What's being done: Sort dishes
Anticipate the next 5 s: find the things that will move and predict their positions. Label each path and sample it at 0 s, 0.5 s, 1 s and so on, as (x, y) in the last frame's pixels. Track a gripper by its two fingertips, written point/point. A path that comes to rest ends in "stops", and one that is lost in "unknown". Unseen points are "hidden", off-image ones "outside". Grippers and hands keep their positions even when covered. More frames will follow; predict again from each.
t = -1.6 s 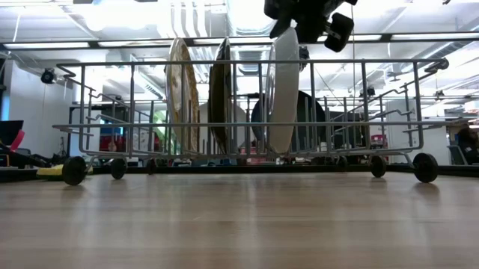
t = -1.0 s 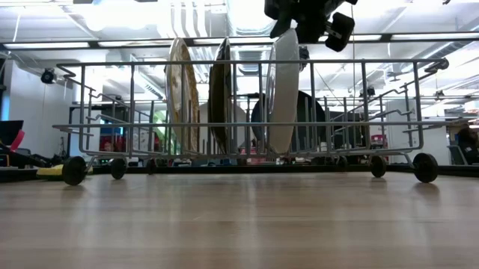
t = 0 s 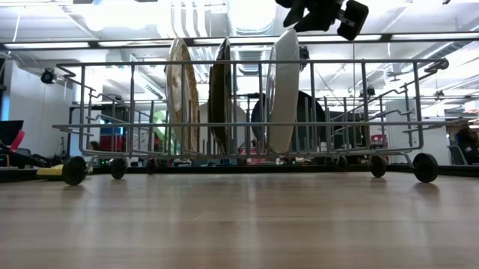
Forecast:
robot's right gripper: (292, 30)/(284, 25) (310, 18)/(302, 16) outside outside outside outside outside outside outside outside outside

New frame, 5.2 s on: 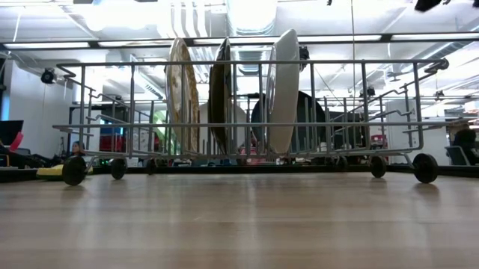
robot's left gripper: outside outside outside (118, 30)/(118, 30) (92, 55)/(92, 55) (97, 72)/(97, 72) (105, 90)/(105, 90) (114, 90)/(114, 90) (106, 95)/(106, 95) stops
robot's right gripper: outside (393, 6)/(393, 6) (393, 21)/(393, 21) (393, 22)/(393, 22) (392, 24)/(392, 24) (392, 26)/(392, 26) (391, 29)/(391, 29) (391, 35)/(391, 35) (391, 40)/(391, 40) stops

